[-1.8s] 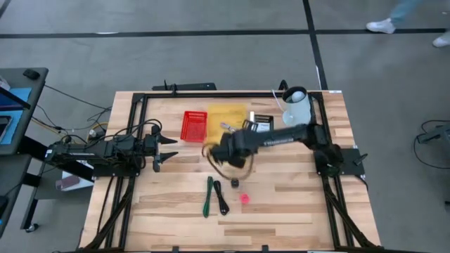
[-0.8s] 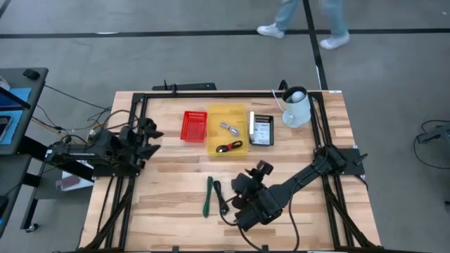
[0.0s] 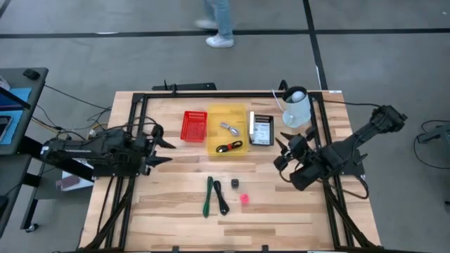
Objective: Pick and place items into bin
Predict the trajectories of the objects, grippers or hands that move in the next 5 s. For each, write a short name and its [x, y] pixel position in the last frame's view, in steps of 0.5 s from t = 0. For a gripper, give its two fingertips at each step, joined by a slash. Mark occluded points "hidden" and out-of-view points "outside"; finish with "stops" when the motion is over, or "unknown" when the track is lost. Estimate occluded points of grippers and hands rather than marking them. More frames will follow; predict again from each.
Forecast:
green coiled cable: [208, 197] [208, 197] [208, 197] [208, 197] [208, 197] [208, 197] [208, 197] [208, 197] [208, 197] [208, 195] [204, 181]
robot's left gripper: [176, 148]/[173, 158] [185, 162]/[183, 170] [192, 173]/[187, 179] [197, 183]/[190, 185] [204, 189]/[197, 188] [209, 193]/[202, 191] [209, 195]/[203, 193] [212, 195]/[205, 193] [212, 196]/[205, 194] [210, 195]/[207, 194] [201, 181]/[201, 181]
robot's right gripper: [275, 137]/[280, 133] [270, 143]/[275, 139] [266, 151]/[271, 147] [263, 154]/[269, 149] [262, 155]/[268, 150] stops

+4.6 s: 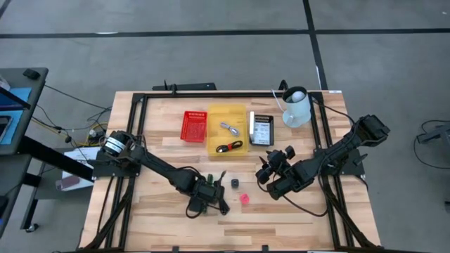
green coiled cable: [207, 194] [203, 178] [206, 163] [213, 149] [219, 138] [224, 129] [228, 132] stops
robot's left gripper: [209, 193]/[208, 193] [201, 177]/[201, 177] [207, 162]/[206, 162] [215, 151]/[215, 151] [218, 129]/[218, 129] [224, 122]/[223, 122] [228, 120]/[227, 121] [228, 123]/[226, 125] [219, 148]/[216, 150] [214, 173]/[208, 175] [218, 186]/[212, 188]

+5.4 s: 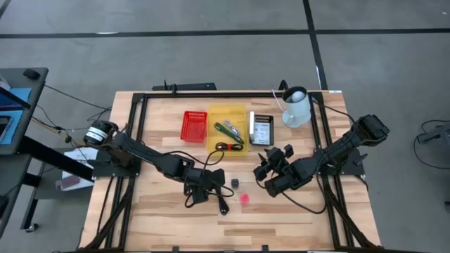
black coiled cable: [221, 198] [221, 198] [220, 199] [219, 199] [218, 198] [212, 181] [210, 161] [212, 143] [219, 130] [224, 134] [222, 142]
robot's left gripper: [219, 188]/[213, 190] [221, 194]/[214, 196] [222, 195]/[216, 197] [223, 197]/[216, 199] [217, 195]/[215, 196] [214, 179]/[212, 180] [209, 156]/[207, 156] [210, 136]/[208, 137] [221, 122]/[220, 124] [222, 127]/[219, 130] [218, 118]/[213, 123]
robot's right gripper: [259, 153]/[264, 150] [258, 153]/[264, 149] [256, 158]/[261, 154] [253, 159]/[258, 155] [255, 157]/[260, 153] [255, 156]/[260, 152] [255, 156]/[260, 152] [253, 155]/[258, 151] [247, 157]/[252, 153] [244, 160]/[249, 155] [244, 160]/[249, 155]

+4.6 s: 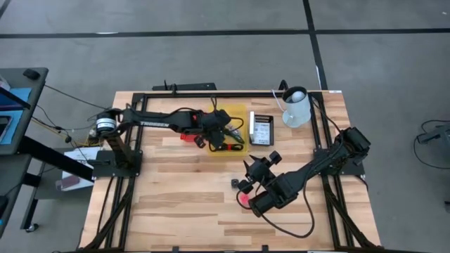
robot's left gripper: [223, 128]/[219, 131] [213, 115]/[209, 120] [202, 105]/[201, 113] [188, 145]/[183, 152] [195, 161]/[190, 168] [205, 174]/[200, 180] [214, 173]/[208, 179] [224, 166]/[217, 172] [234, 168]/[224, 174] [241, 175]/[230, 179] [241, 180]/[229, 182]
robot's right gripper: [244, 160]/[249, 155] [244, 160]/[249, 155] [244, 160]/[249, 155] [242, 169]/[247, 163] [260, 154]/[265, 148] [288, 128]/[293, 121] [296, 120]/[301, 115] [296, 121]/[301, 115] [296, 121]/[300, 116] stops

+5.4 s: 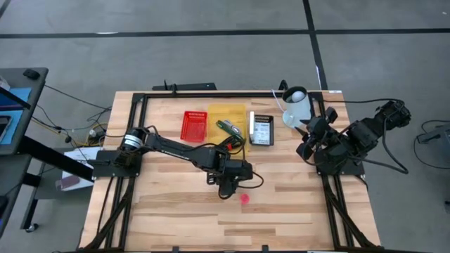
robot's right gripper: [295, 127]/[300, 121] [294, 128]/[298, 122] [293, 130]/[297, 124] [293, 130]/[297, 124] [293, 130]/[297, 124] [289, 134]/[293, 128] stops

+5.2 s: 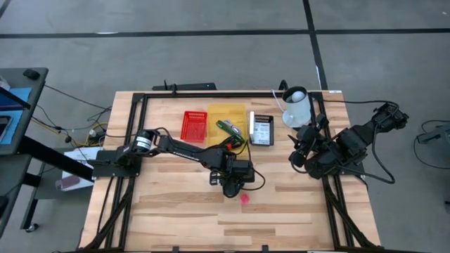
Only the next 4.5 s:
robot's left gripper: [239, 183]/[232, 183] [235, 183]/[233, 183] [232, 183]/[232, 183] [230, 178]/[230, 178] [231, 165]/[231, 165] [217, 124]/[217, 124] [199, 101]/[199, 101] [189, 113]/[189, 113] [189, 115]/[189, 117] [188, 114]/[187, 118]
robot's right gripper: [288, 135]/[292, 129] [288, 135]/[292, 129] [288, 135]/[292, 129] [288, 135]/[292, 129] [287, 133]/[292, 127] [287, 131]/[291, 125] [281, 134]/[285, 129] [277, 140]/[281, 134] [274, 141]/[278, 135] [264, 159]/[267, 152]

